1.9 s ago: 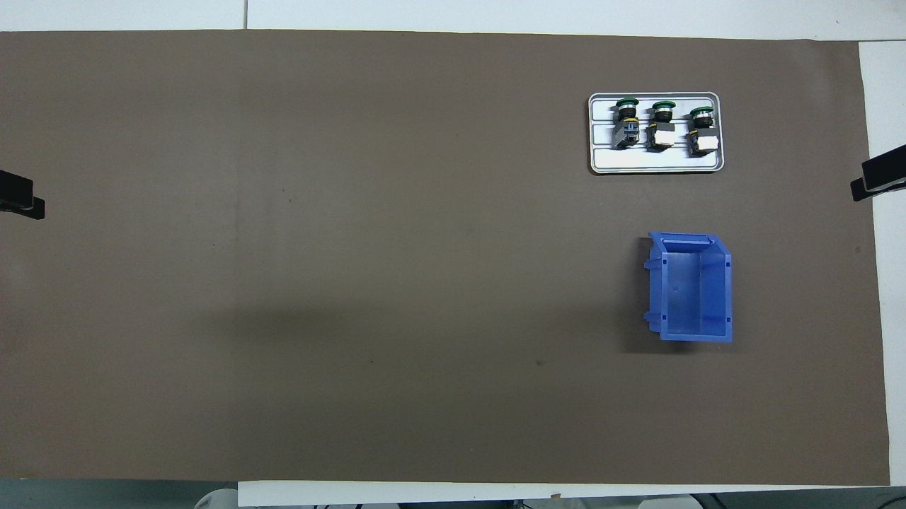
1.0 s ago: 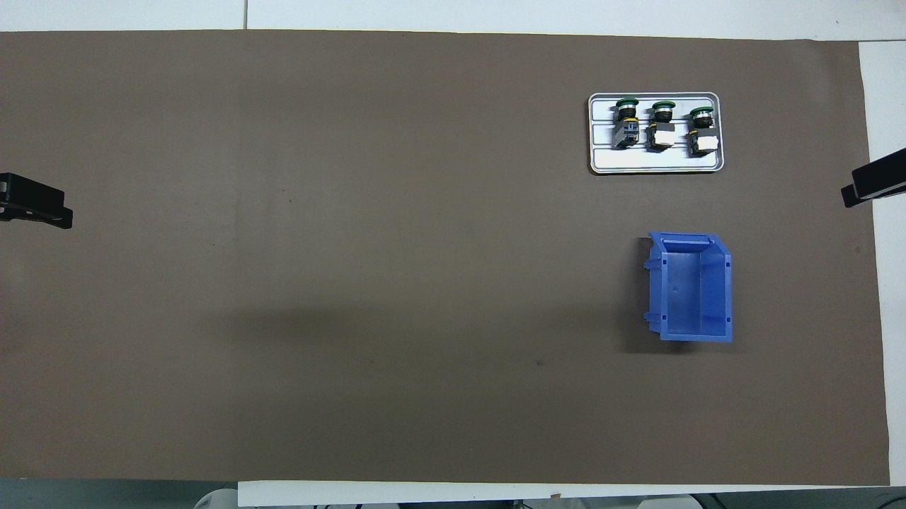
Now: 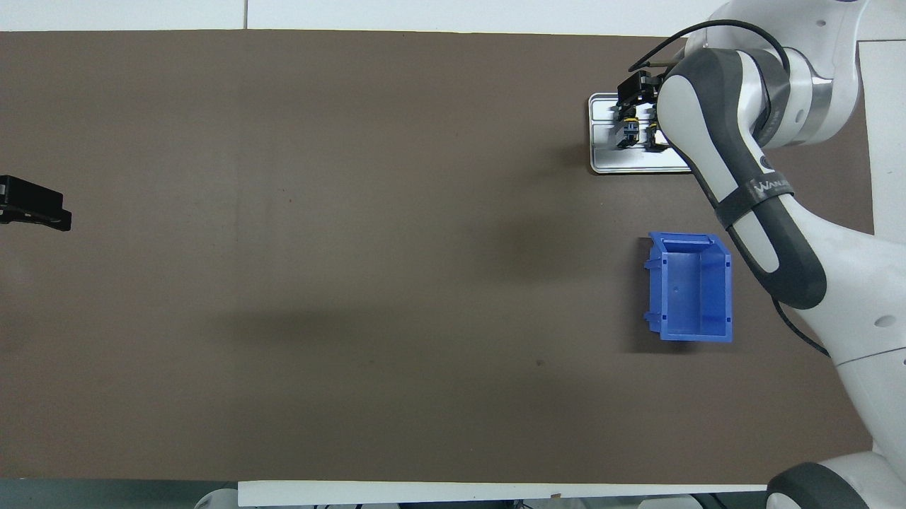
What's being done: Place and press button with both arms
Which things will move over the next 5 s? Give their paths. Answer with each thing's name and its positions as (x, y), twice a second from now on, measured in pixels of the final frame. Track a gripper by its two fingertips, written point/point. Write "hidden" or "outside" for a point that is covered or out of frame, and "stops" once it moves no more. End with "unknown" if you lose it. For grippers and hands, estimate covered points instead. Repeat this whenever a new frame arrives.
robot's left gripper: (58, 221)/outside (61, 224)/outside (64, 229)/outside (66, 233)/outside (67, 222)/outside (73, 228)/outside (74, 228)/outside (81, 231)/(1, 237) stops
robot's right gripper: (679, 104)/(626, 106) (650, 114)/(604, 118) (642, 122)/(600, 127) (630, 131)/(612, 133) (608, 137)/(590, 138) (475, 198)/(456, 193) (430, 238)/(418, 224) (423, 248)/(420, 230) (405, 265)/(402, 248) (406, 274)/(402, 242) (471, 238)/(448, 189)

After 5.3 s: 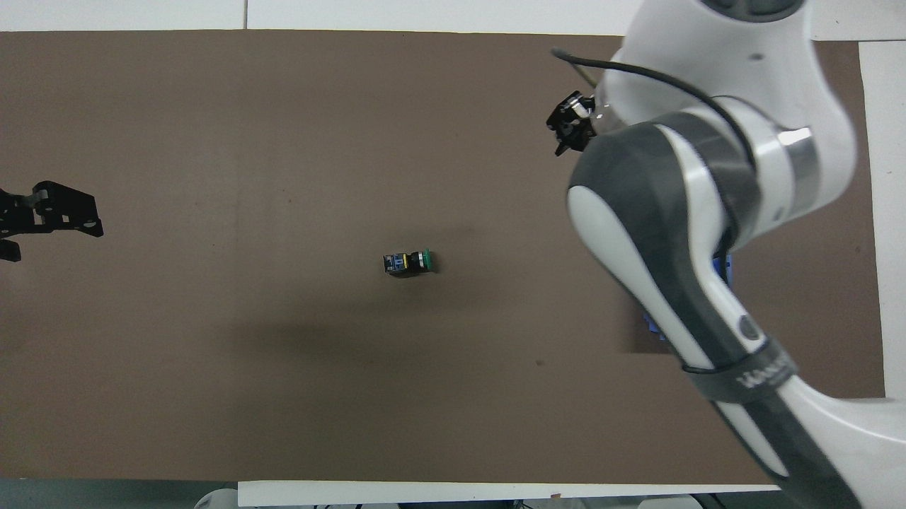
green-capped push button: (408, 263) (408, 263) (408, 263) (408, 263) (408, 263) (408, 263) hidden hidden hidden (380, 227) (379, 228)
robot's left gripper: (92, 228)/(14, 251) (198, 227)/(134, 268) (305, 210)/(272, 263) (379, 216)/(365, 270) (411, 232)/(403, 282) (413, 231)/(409, 278) (414, 243)/(413, 269) (415, 246)/(414, 264) (398, 219)/(398, 237) (388, 226)/(387, 244) (390, 217)/(390, 235)
robot's right gripper: (614, 201)/(567, 152) (817, 171)/(742, 153) outside/(845, 186) outside/(836, 212) outside/(840, 226) stops

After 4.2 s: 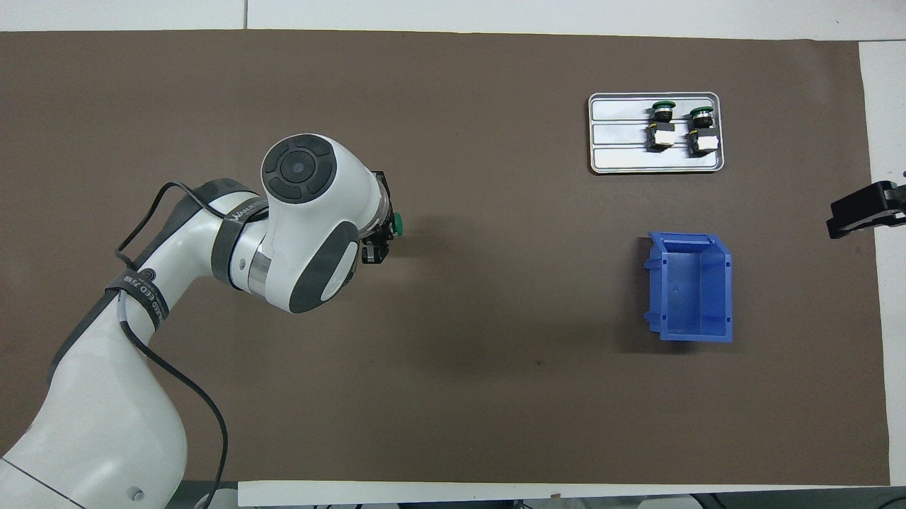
green-capped push button: (381, 226) (379, 228) (378, 229) (377, 230) (375, 231) (373, 231) (371, 232) (376, 236) (379, 239) (378, 241) (374, 244)
robot's left gripper: (385, 215)/(385, 233) (391, 224)/(390, 243) (387, 213)/(388, 232) (375, 217)/(378, 236) (371, 219)/(375, 237) (368, 219)/(373, 237) (371, 220)/(376, 238) (375, 223)/(380, 241) (378, 226)/(384, 244) (377, 225)/(383, 244) (367, 213)/(379, 256)

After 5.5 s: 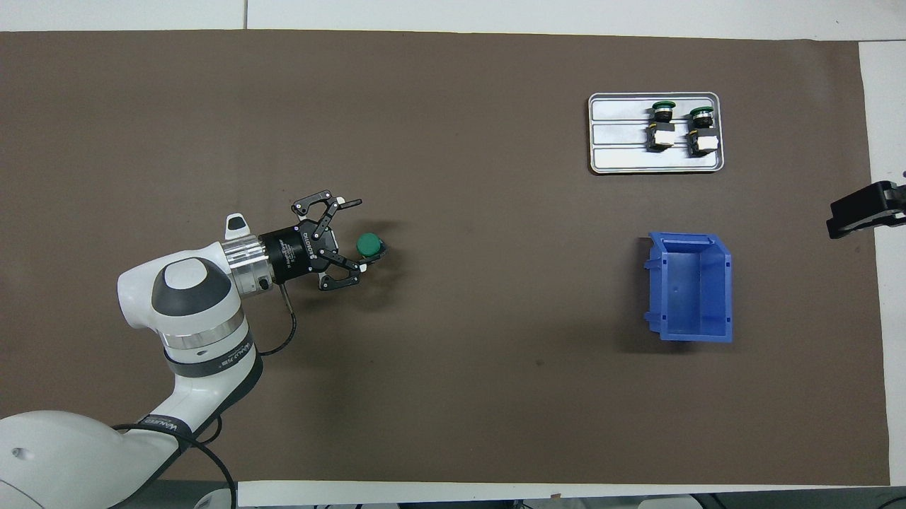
robot's left gripper: (356, 201)/(373, 251) (362, 199)/(379, 251) (357, 203)/(365, 256) (343, 205)/(342, 259) (325, 200)/(302, 251) (339, 215)/(301, 248) (354, 227)/(344, 233) (356, 230)/(354, 231) (363, 238)/(362, 238) stops

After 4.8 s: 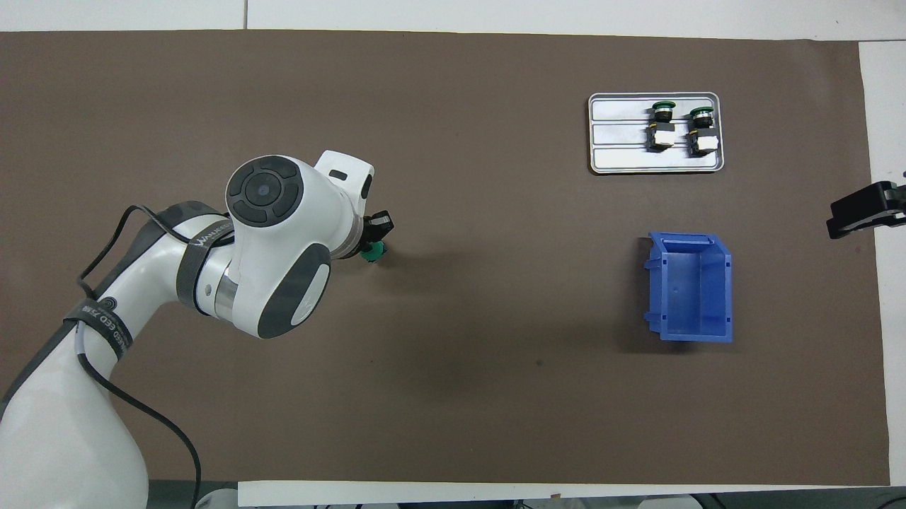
robot's left gripper: (364, 243)/(364, 243) (364, 243)/(364, 244) (364, 243)/(364, 243) (362, 235)/(352, 240) (317, 194)/(266, 223) (186, 199)/(125, 221) (106, 209)/(32, 226) (75, 222)/outside (66, 220)/outside stops
robot's right gripper: outside/(836, 228) outside/(836, 228) outside/(836, 228) outside/(836, 228) outside/(836, 228) outside/(855, 227) outside/(830, 210) (672, 182)/(600, 173) (459, 202)/(406, 175) (402, 231)/(360, 198) (393, 256)/(354, 226)

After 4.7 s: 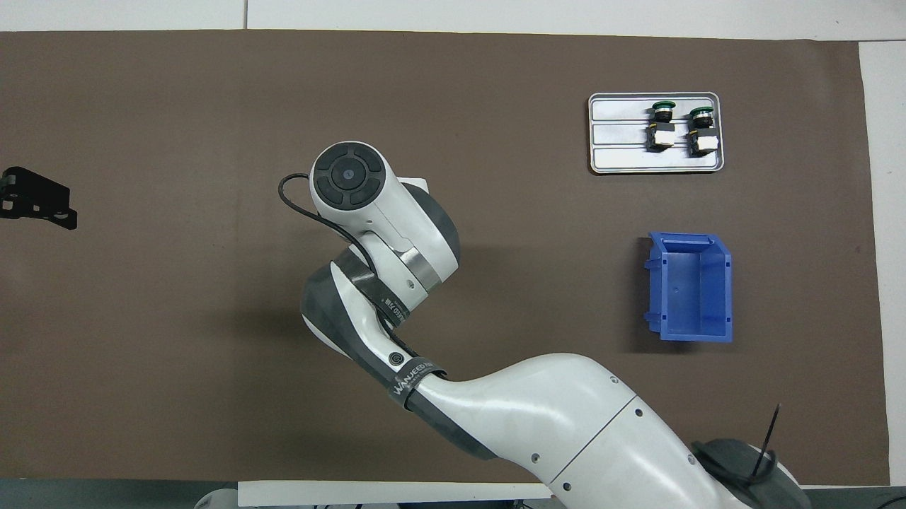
robot's right gripper: (393, 247)/(353, 215) (393, 258)/(354, 228) (381, 256)/(363, 242) (432, 225)/(414, 217) (615, 201)/(592, 198) (699, 227)/(678, 227) (699, 252)/(679, 253) (695, 264)/(675, 265) (703, 266)/(675, 268) (713, 258)/(678, 260) (808, 200)/(741, 202)

